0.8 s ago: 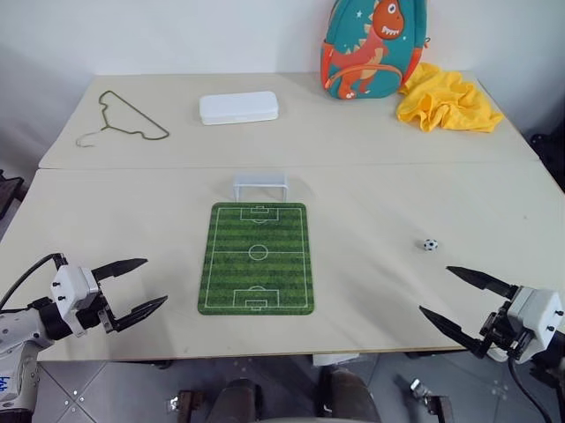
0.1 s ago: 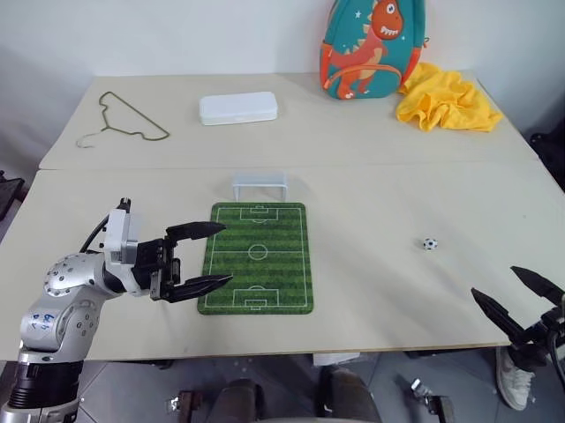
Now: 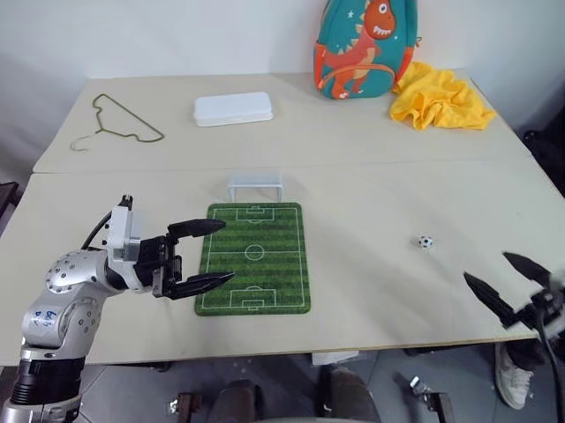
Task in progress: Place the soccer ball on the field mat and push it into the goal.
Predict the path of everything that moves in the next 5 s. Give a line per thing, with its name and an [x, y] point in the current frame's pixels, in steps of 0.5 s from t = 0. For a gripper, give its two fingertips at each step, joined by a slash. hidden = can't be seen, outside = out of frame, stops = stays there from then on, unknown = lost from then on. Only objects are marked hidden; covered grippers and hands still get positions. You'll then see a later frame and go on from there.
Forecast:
small black-and-white soccer ball: [426, 241] [435, 246] [352, 264] [269, 281] [254, 293] [250, 295] [246, 296] [246, 296] [246, 296] [246, 296] [245, 270]
left gripper: [226, 224]/[235, 273] [230, 222]/[238, 270] [215, 251]/[220, 298] [200, 279]/[201, 327] [187, 289]/[191, 336] [183, 288]/[189, 334] [179, 287]/[187, 333] [178, 287]/[184, 333] [176, 287]/[181, 334] [176, 287]/[181, 333] [170, 271]/[184, 311]
right gripper: [502, 253]/[463, 272] [452, 226]/[418, 240] [355, 250]/[341, 265] [258, 274]/[263, 291] [242, 283]/[245, 304] [237, 283]/[240, 307] [232, 284]/[234, 310] [236, 294]/[237, 314] [245, 310]/[246, 320] [243, 320]/[243, 323] [237, 290]/[237, 293]

